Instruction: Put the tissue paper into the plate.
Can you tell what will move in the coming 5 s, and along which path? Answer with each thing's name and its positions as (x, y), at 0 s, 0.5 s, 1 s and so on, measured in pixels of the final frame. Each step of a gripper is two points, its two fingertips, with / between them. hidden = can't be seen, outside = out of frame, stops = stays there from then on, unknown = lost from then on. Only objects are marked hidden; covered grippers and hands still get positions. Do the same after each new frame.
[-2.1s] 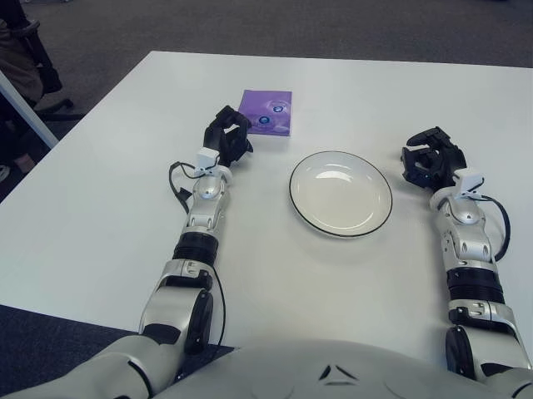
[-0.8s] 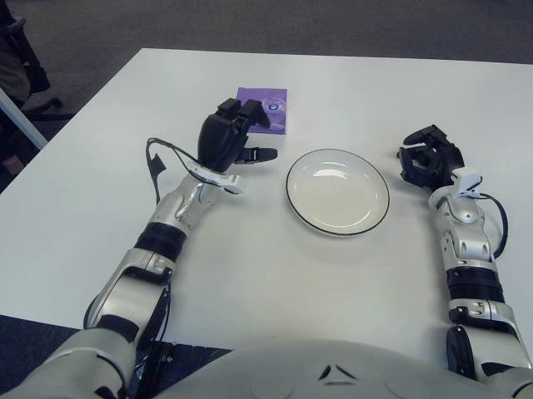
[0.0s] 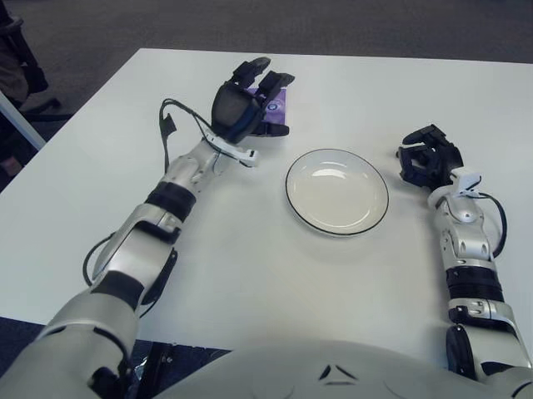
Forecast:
purple tissue pack: (260, 111) (260, 111) (260, 111) (260, 111) (260, 111) (259, 114) (258, 120) (257, 126) (261, 129) (273, 124) (291, 131)
left gripper: (289, 131)/(294, 78) (291, 127)/(298, 73) (289, 129)/(293, 82) (287, 131)/(287, 90) (287, 131)/(287, 91) (287, 132)/(286, 94) (288, 134)/(284, 103) (288, 137)/(282, 112) (291, 139)/(285, 118) (302, 131)/(296, 108) (319, 115)/(315, 89)

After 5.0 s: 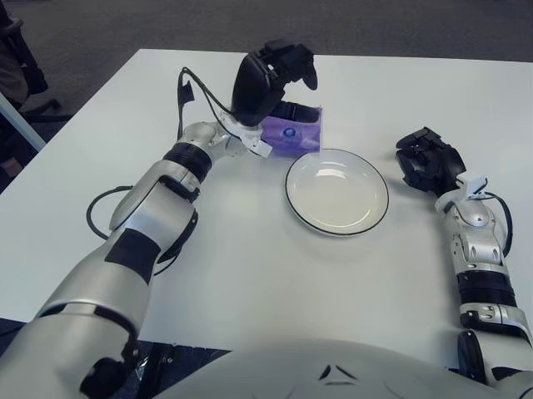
left gripper: (319, 115)/(315, 89) (327, 126)/(326, 96) (339, 134)/(340, 103) (318, 123)/(322, 91) (311, 120)/(321, 79) (313, 122)/(326, 72) (314, 131)/(326, 84) (313, 139)/(324, 94) (311, 146)/(322, 105) (307, 150)/(321, 105) (305, 150)/(320, 105)

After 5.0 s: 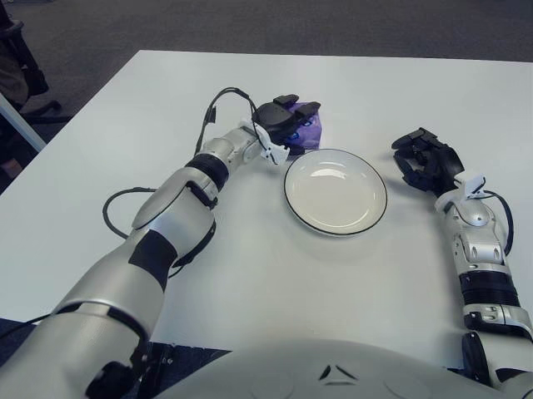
purple tissue pack: (294, 130) (287, 131) (281, 131) (279, 131) (298, 111) (321, 99) (333, 127) (338, 162) (333, 175) stops
left gripper: (305, 150)/(320, 105) (301, 146)/(311, 110) (297, 142)/(303, 116) (295, 138)/(301, 114) (309, 129)/(319, 97) (319, 129)/(339, 91) (327, 160)/(351, 126) (331, 195)/(357, 166) (331, 209)/(358, 179) (331, 209)/(374, 171) (331, 208)/(382, 156)

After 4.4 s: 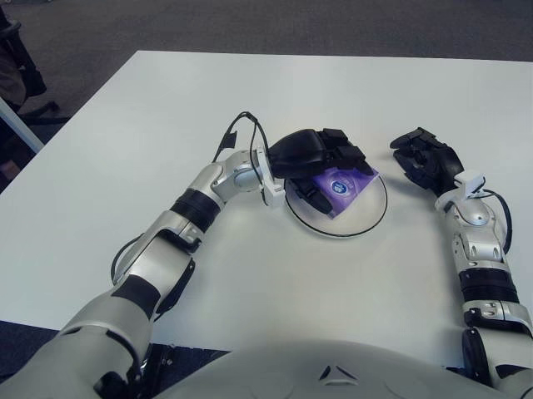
left gripper: (331, 209)/(372, 174) (331, 208)/(381, 159) (331, 207)/(389, 145) (326, 194)/(387, 109) (322, 181)/(371, 78) (293, 164)/(320, 66) (268, 143)/(283, 73) (252, 133)/(259, 83) (251, 138)/(254, 99) (250, 144)/(249, 114) (250, 148)/(247, 124)
right gripper: (394, 153)/(390, 145) (394, 154)/(391, 147) (395, 154)/(392, 148) (396, 155)/(393, 149) (396, 155)/(394, 148) (396, 154)/(394, 148) (397, 154)/(394, 148) (399, 153)/(397, 148) (403, 153)/(401, 147) (407, 152)/(406, 147) (412, 152)/(412, 145)

